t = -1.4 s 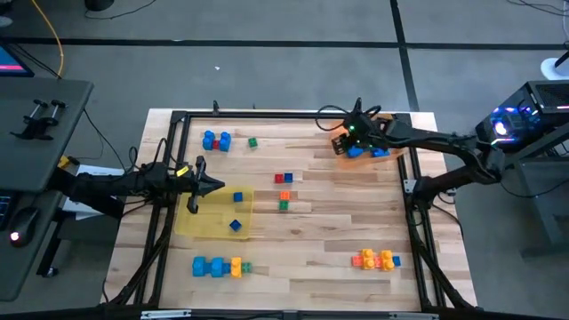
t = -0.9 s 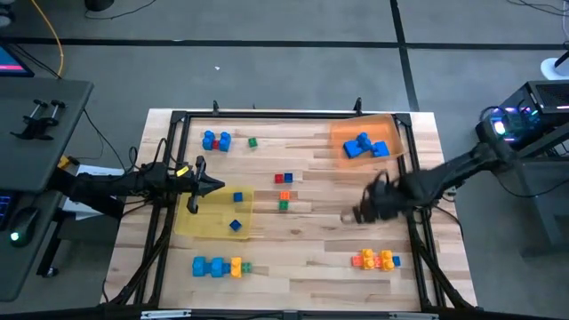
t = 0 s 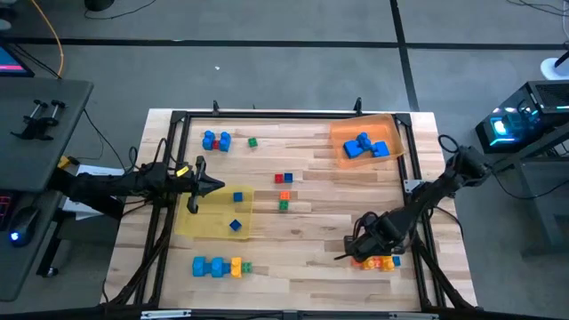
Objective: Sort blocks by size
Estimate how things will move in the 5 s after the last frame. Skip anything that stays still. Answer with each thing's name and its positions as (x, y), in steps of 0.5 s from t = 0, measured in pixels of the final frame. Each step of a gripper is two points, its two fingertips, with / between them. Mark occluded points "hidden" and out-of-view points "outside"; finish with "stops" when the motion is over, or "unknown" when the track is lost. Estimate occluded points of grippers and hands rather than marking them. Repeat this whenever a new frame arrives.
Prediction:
large yellow block: (368, 259) (366, 216) (364, 174) (359, 140) (349, 144) (348, 147) (345, 155) stops
large yellow block: (388, 260) (388, 260) (388, 260) (388, 260) (388, 260) (388, 260) (388, 260) (388, 260) (387, 259) (386, 258) (384, 237)
robot's right gripper: (362, 253)/(374, 254) (363, 253)/(371, 252) (370, 157)/(377, 158) (355, 130)/(361, 131) (345, 137)/(351, 137) (340, 140)/(351, 140) (357, 197)/(373, 194) (385, 253)/(406, 252) (377, 257)/(396, 256) (383, 256)/(393, 255) (367, 214)/(373, 213)

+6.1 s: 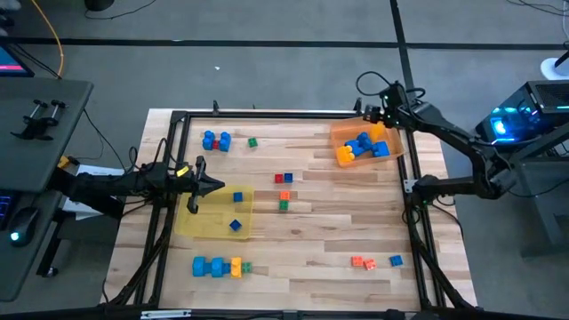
small red cube: (279, 179) (279, 179) (279, 179) (279, 179) (279, 179) (279, 179) (279, 179) (280, 180) (260, 174) (224, 204) (224, 208)
robot's left gripper: (225, 185)/(225, 185) (225, 185)/(225, 185) (225, 185)/(225, 185) (225, 184)/(225, 184) (238, 158)/(240, 165) (270, 164)/(272, 175) (279, 170)/(280, 182) (280, 178)/(281, 186) (257, 174)/(258, 180) (218, 202)/(223, 210) (194, 231)/(209, 241)
robot's right gripper: (373, 117)/(387, 120) (328, 137)/(341, 136) (320, 215)/(326, 210) (313, 228)/(319, 225) (309, 214)/(315, 210) (318, 221)/(320, 215) (325, 221)/(329, 215) (324, 219)/(328, 212) (321, 209)/(326, 202) (319, 199)/(324, 192) (320, 201)/(324, 193)

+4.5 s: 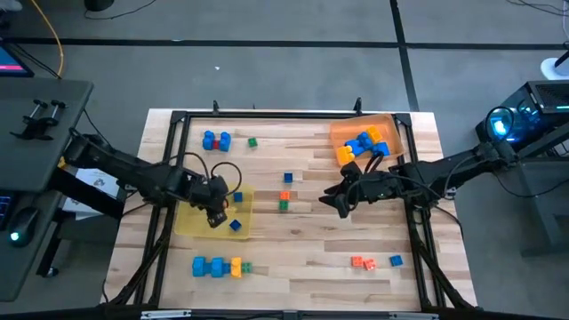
large light blue block: (199, 266) (199, 266) hidden hidden hidden hidden hidden hidden hidden hidden (216, 230)
small blue brick: (227, 268) (227, 268) (227, 268) (228, 268) (235, 268) stops
large yellow block: (236, 267) (236, 267) (236, 267) (238, 267) (246, 266) (251, 266) stops
small green brick: (246, 268) (246, 268) (246, 268) (248, 268) (257, 267) (261, 267) stops
robot's left gripper: (218, 202)/(223, 210) (194, 231)/(209, 241) (183, 263)/(203, 267) (192, 267)/(205, 270) (193, 252)/(193, 252) (185, 241)/(189, 246) (188, 237)/(196, 251) (193, 250)/(200, 264) (197, 252)/(206, 265) (198, 260)/(204, 268) (218, 218)/(221, 222)
robot's right gripper: (319, 199)/(324, 192) (320, 201)/(324, 193) (321, 200)/(325, 191) (321, 200)/(325, 192) (321, 199)/(326, 191) (321, 197)/(326, 188) (321, 194)/(326, 185) (319, 186)/(325, 179) (319, 185)/(325, 178) (319, 185)/(325, 178) (319, 193)/(323, 186)

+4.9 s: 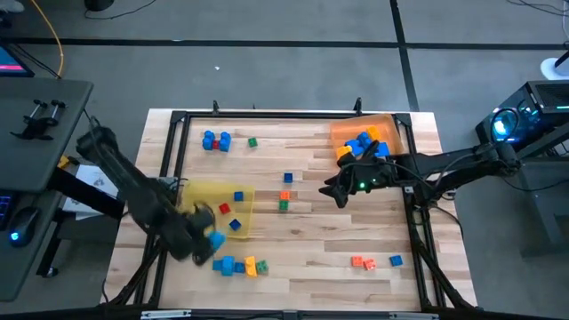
large light blue block: (215, 240) (221, 191) (240, 216) stops
large light blue block: (228, 266) (228, 266) (228, 266) (228, 266) hidden hidden (229, 267) (229, 267) hidden (231, 171) (301, 144)
robot's left gripper: (211, 241)/(214, 245) (212, 192)/(218, 201) (212, 228)/(219, 237) (228, 265)/(229, 279) (225, 264)/(237, 266) (220, 262)/(233, 264) (224, 263)/(236, 265) (226, 261)/(229, 262) (215, 208)/(219, 210) (216, 180)/(219, 183) (296, 142)/(298, 145)
robot's right gripper: (319, 191)/(324, 183) (316, 196)/(320, 189) (319, 205)/(322, 197) (324, 205)/(327, 195) (326, 205)/(328, 194) (327, 205)/(330, 194) (327, 204)/(330, 193) (329, 203)/(332, 192) (328, 198)/(332, 187) (324, 196)/(330, 188) (333, 153)/(336, 144)

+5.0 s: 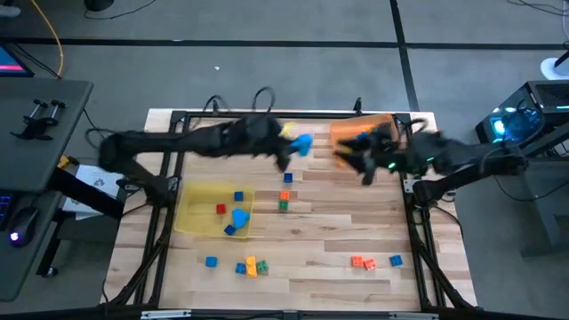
large light blue block: (301, 144) (338, 134) (346, 134) stops
robot's left gripper: (296, 142)/(298, 145) (342, 122)/(346, 126) (321, 128)/(327, 137) (272, 180)/(274, 193) (239, 193)/(234, 207) (240, 202)/(233, 213) (244, 204)/(237, 216) (250, 203)/(244, 214) (255, 206)/(249, 218) (242, 217)/(241, 228) (242, 219)/(247, 226)
robot's right gripper: (333, 153)/(336, 144) (349, 123)/(356, 114) (347, 125)/(354, 117) (347, 135)/(355, 127) (340, 139)/(348, 131) (334, 143)/(343, 135) stops

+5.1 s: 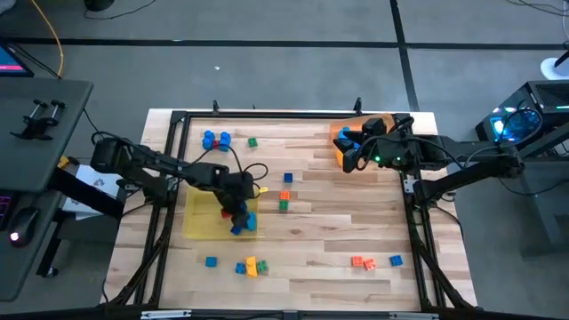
large light blue block: (248, 222) (248, 224) (248, 225) (248, 227) (252, 217) (290, 172) (332, 149) (337, 145) (341, 141) stops
robot's left gripper: (241, 220)/(246, 227) (242, 221)/(247, 228) (246, 224)/(248, 227) (245, 230)/(245, 230) (244, 223)/(244, 223) (284, 169)/(284, 169) (343, 143)/(343, 143) (347, 127)/(351, 132) (312, 169)/(312, 177) (271, 183)/(273, 193) (292, 171)/(292, 183)
robot's right gripper: (334, 140)/(342, 133) (334, 141)/(343, 133) (334, 141)/(343, 133) (335, 142)/(344, 134) (335, 142)/(343, 134) (328, 127)/(335, 120) (332, 115)/(337, 107) (332, 115)/(338, 107) (331, 118)/(337, 108) (322, 136)/(329, 127) (315, 137)/(322, 129)

